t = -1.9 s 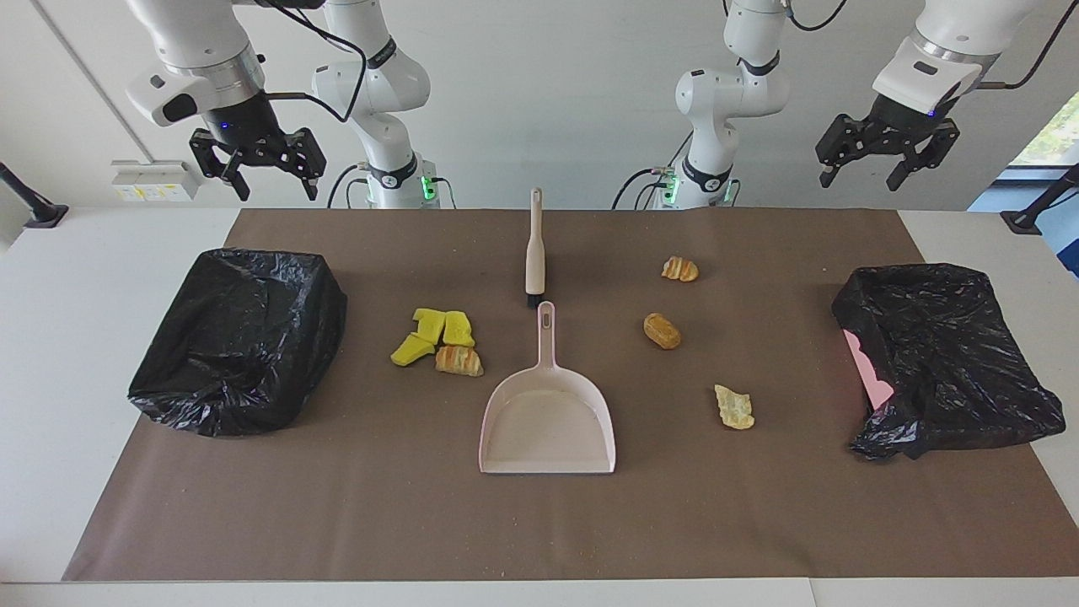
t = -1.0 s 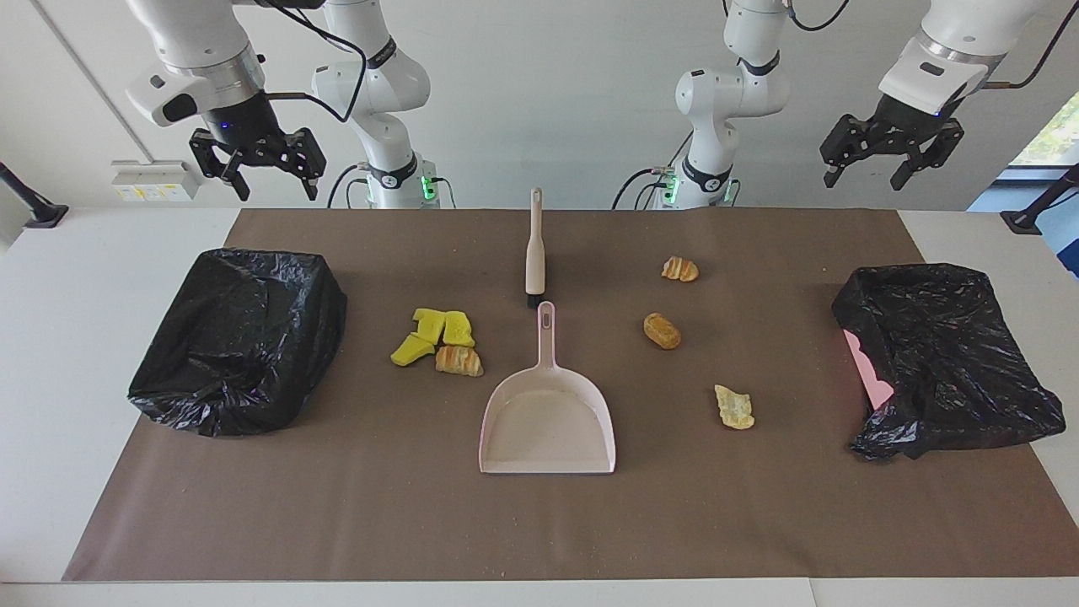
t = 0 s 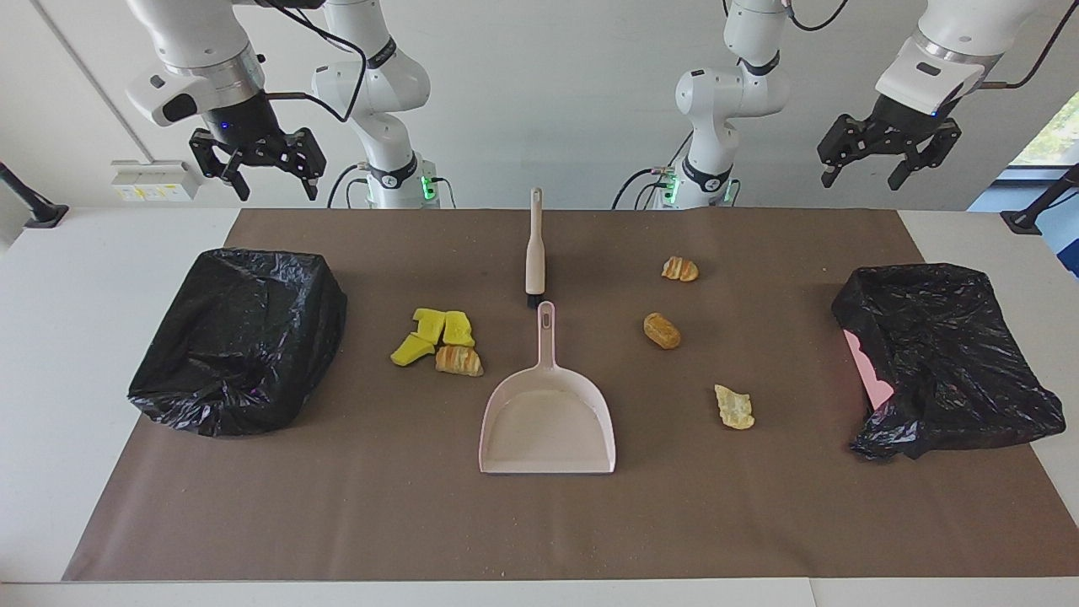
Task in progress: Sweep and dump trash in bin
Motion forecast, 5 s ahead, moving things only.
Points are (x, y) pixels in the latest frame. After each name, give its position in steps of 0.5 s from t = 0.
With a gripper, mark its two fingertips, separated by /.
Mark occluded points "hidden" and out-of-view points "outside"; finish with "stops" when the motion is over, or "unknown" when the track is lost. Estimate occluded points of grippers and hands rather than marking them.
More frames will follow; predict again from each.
beige hand brush: (534, 253) (534, 253) (534, 253) (534, 253) (534, 253) (534, 253) (534, 253) (534, 253) (534, 253) (533, 254) (557, 252)
robot's left gripper: (830, 183)/(892, 185) (816, 183)/(878, 185) (759, 179)/(820, 184) (648, 179)/(702, 187) (563, 186)/(609, 192) (529, 199)/(569, 203) (520, 205)/(559, 209) (524, 211)/(562, 215) (524, 212)/(556, 215) (531, 212)/(543, 213) (549, 208)/(560, 208)

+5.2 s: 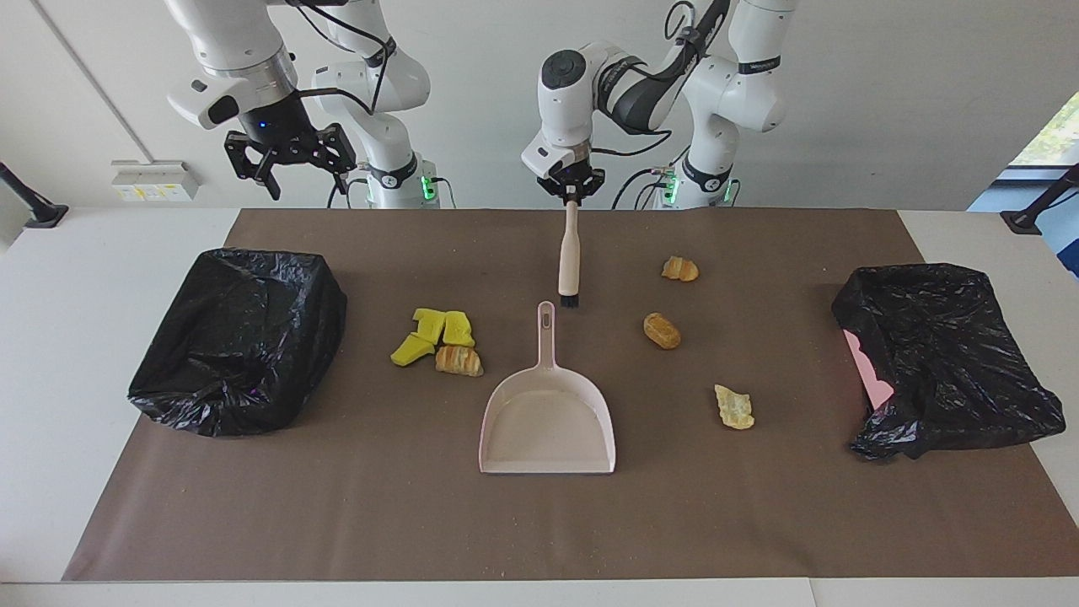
pink dustpan: (546, 410) (546, 410) (546, 410) (546, 410) (546, 410) (550, 409) (566, 399) (557, 345) (543, 312) (551, 312) (556, 317)
beige hand brush: (570, 251) (655, 283) (741, 335) (798, 389) (781, 401) (737, 373) (702, 337) (727, 305) (739, 271) (708, 245) (678, 244)
pale pastry piece: (733, 406) (733, 406) (733, 406) (733, 406) (732, 405) (700, 375) (674, 341) stops
robot's left gripper: (567, 204)/(578, 204) (654, 227)/(667, 228) (745, 282)/(759, 285) (805, 333)/(820, 337) (796, 346)/(810, 351) (766, 325)/(777, 333) (733, 291)/(744, 299) (740, 257)/(753, 261) (716, 220)/(729, 218) (668, 204)/(677, 197) (635, 212)/(643, 205)
robot's right gripper: (281, 196)/(343, 192) (373, 244)/(432, 239) (491, 328)/(542, 327) (518, 340)/(566, 338) (519, 338)/(560, 335) (531, 339)/(547, 337) (520, 333)/(534, 327) (475, 279)/(488, 269) (468, 282)/(475, 269) (485, 291)/(489, 279) (490, 299)/(494, 287)

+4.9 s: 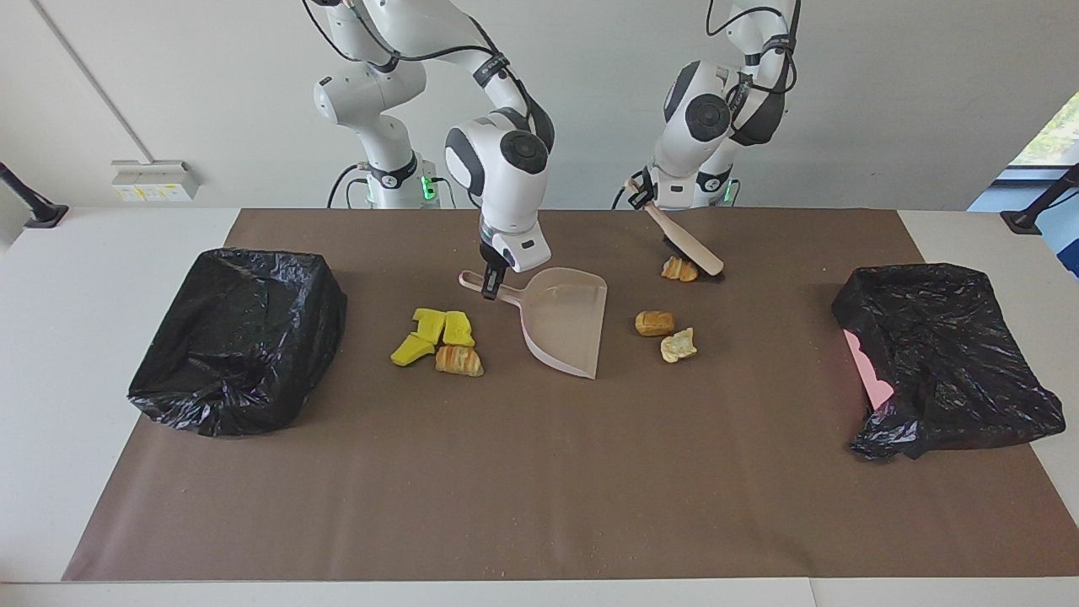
beige hand brush: (681, 236) (670, 267) (650, 282) (613, 282) (607, 291) (678, 328) (677, 333) (638, 322) (607, 302) (636, 300) (653, 303)
small croissant: (679, 270) (660, 294) (638, 307) (596, 310) (550, 304) stops
brown bread roll: (654, 322) (653, 324) (632, 332) (584, 341) (559, 341) stops
pale pastry piece: (678, 346) (678, 346) (674, 350) (666, 359) (666, 359) (666, 359) (650, 352) (612, 331) (574, 317) stops
robot's left gripper: (638, 206)/(646, 199) (626, 241)/(633, 235) (623, 245)/(633, 242) (593, 231)/(604, 233) (594, 240)/(606, 243) (676, 277)/(689, 280) (727, 300)/(739, 304) (658, 276)/(669, 282) (620, 254)/(631, 258) (630, 249)/(642, 249) (634, 254)/(645, 253)

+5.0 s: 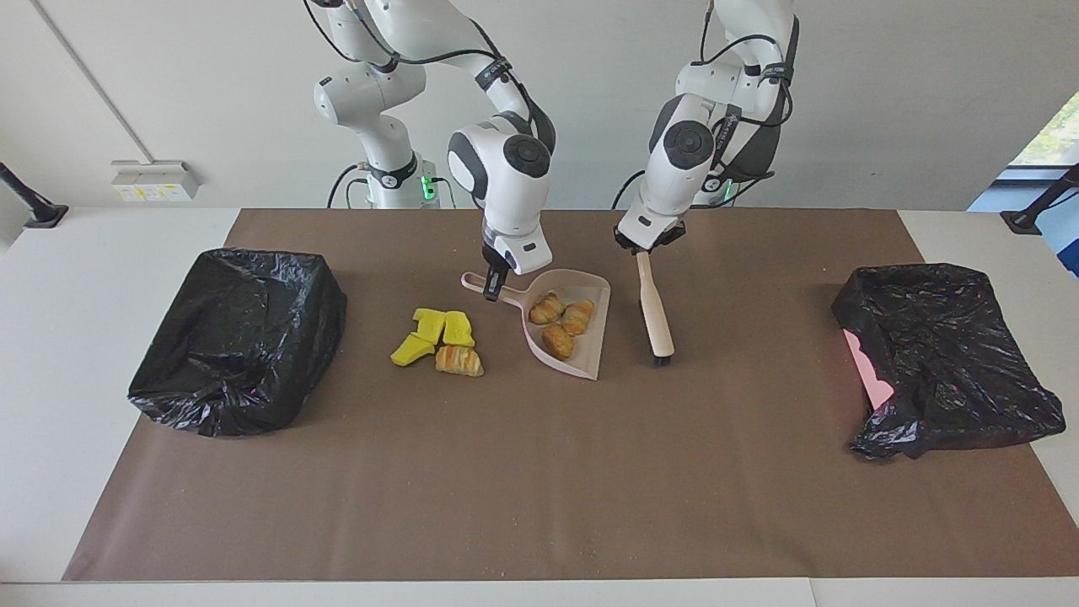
pink dustpan: (556, 317) (555, 321) (513, 328) (402, 309) (277, 285) (222, 284) (199, 282) (192, 277) (180, 268) (169, 236) (266, 266)
beige hand brush: (652, 303) (655, 302) (645, 295) (602, 264) (573, 238) (573, 231) stops
small croissant: (546, 309) (543, 313) (503, 316) (395, 294) (272, 270) (220, 271) (210, 275) (246, 282) (266, 283) (266, 283) hidden
brown bread roll: (556, 341) (553, 345) (509, 353) (386, 334) (260, 309) (211, 309) (212, 311) (259, 319) (263, 320) (263, 320) hidden
pale pastry piece: (577, 317) (575, 321) (538, 329) (429, 310) (305, 285) (256, 287) (248, 290) (290, 300) (288, 298) (288, 298) hidden
robot's left gripper: (634, 253)/(645, 252) (634, 255)/(646, 253) (625, 253)/(636, 252) (581, 223)/(592, 221) (558, 197)/(569, 197) (558, 189)/(568, 189) (556, 190)/(574, 190) (572, 210)/(614, 213) (656, 226)/(707, 229) (752, 210)/(810, 214) (796, 202)/(855, 204)
robot's right gripper: (492, 300)/(496, 288) (491, 299)/(495, 288) (443, 305)/(450, 293) (322, 268)/(334, 256) (174, 237)/(188, 225) (111, 236)/(124, 224) (97, 246)/(107, 233) (94, 256)/(99, 241) (82, 252)/(85, 237) (55, 193)/(63, 180) (167, 205)/(182, 195)

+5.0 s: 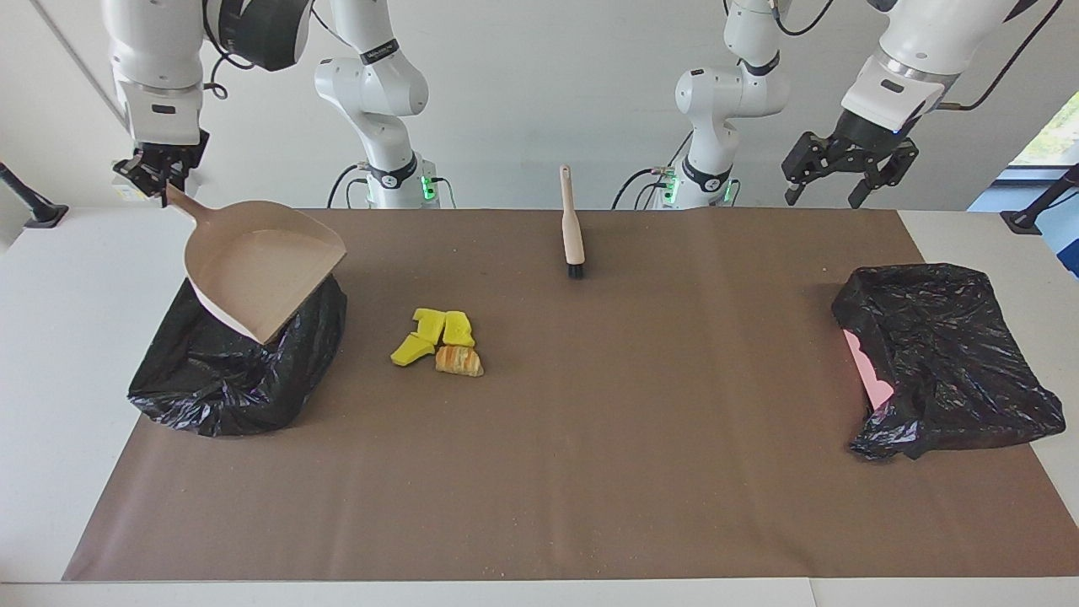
pink dustpan: (256, 263) (380, 308) (491, 360) (549, 394) (585, 415) stops
robot's left gripper: (792, 201)/(851, 203) (817, 198)/(876, 202) (819, 190)/(878, 193) (823, 190)/(883, 193) (827, 191)/(887, 192) (828, 190)/(888, 192) (828, 190)/(888, 192) (822, 194)/(883, 196) (753, 237)/(815, 245) (649, 296)/(704, 307) (574, 331)/(622, 336)
robot's right gripper: (157, 203)/(172, 192) (313, 240)/(330, 233) (455, 286)/(471, 282) (544, 321)/(561, 320) (575, 342)/(590, 342) (569, 339)/(602, 339) (550, 325)/(597, 326) (532, 266)/(581, 268) (546, 213)/(590, 210) (540, 194)/(580, 190) (548, 197)/(585, 194)

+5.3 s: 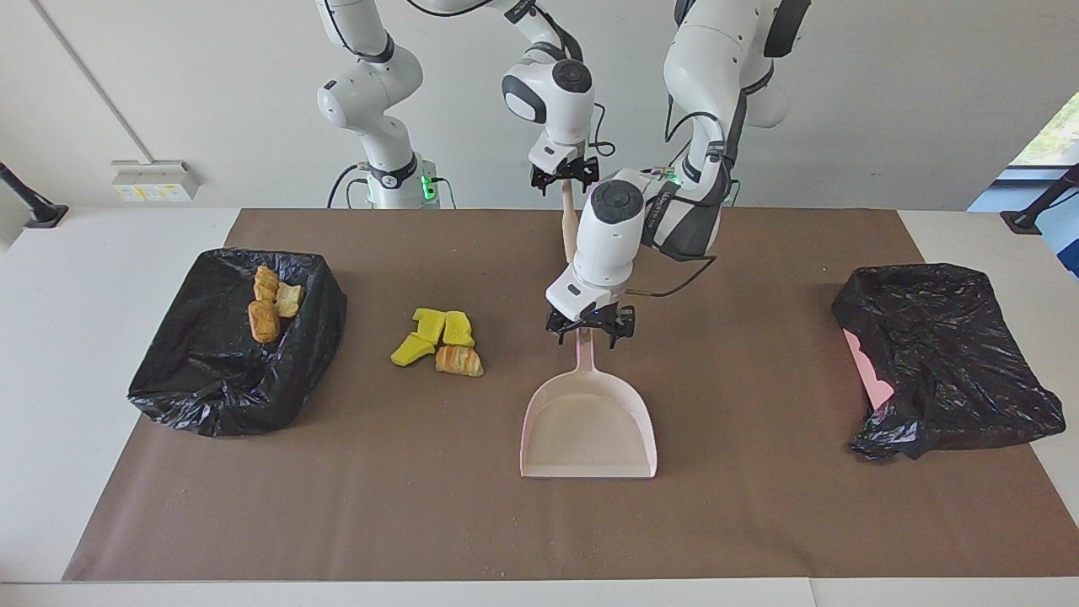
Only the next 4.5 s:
pink dustpan: (587, 415) (587, 413) (588, 410) (580, 380) (557, 355) (547, 336) (548, 330) stops
beige hand brush: (572, 226) (569, 227) (565, 229) (517, 241) (447, 269) (391, 323) (389, 342) (434, 335) (494, 323) (507, 314)
striped bread piece: (459, 359) (459, 359) (459, 359) (459, 359) (459, 359) (459, 359) (459, 359) (477, 359) (524, 355) (553, 351)
yellow sponge piece: (428, 322) (428, 322) (428, 322) (428, 322) (428, 322) (428, 322) (430, 322) (456, 312) (504, 301) (530, 299)
yellow sponge piece: (457, 329) (457, 329) (457, 329) (457, 329) (457, 329) (457, 329) (458, 328) (479, 320) (528, 311) (558, 307)
yellow sponge piece: (411, 349) (411, 349) (411, 349) (411, 349) (411, 349) (411, 349) (414, 348) (449, 334) (508, 320) (542, 316)
robot's left gripper: (562, 341)/(609, 345) (574, 349)/(595, 351) (594, 345)/(609, 349) (630, 321)/(641, 332) (616, 317)/(623, 329) (605, 306)/(610, 318) stops
robot's right gripper: (546, 194)/(583, 191) (554, 196)/(573, 195) (557, 199)/(567, 198) (520, 194)/(531, 194) (446, 231)/(459, 232) (383, 280)/(396, 281) (376, 296)/(389, 296) (423, 288)/(435, 288) (485, 278)/(497, 277) (512, 269)/(524, 267)

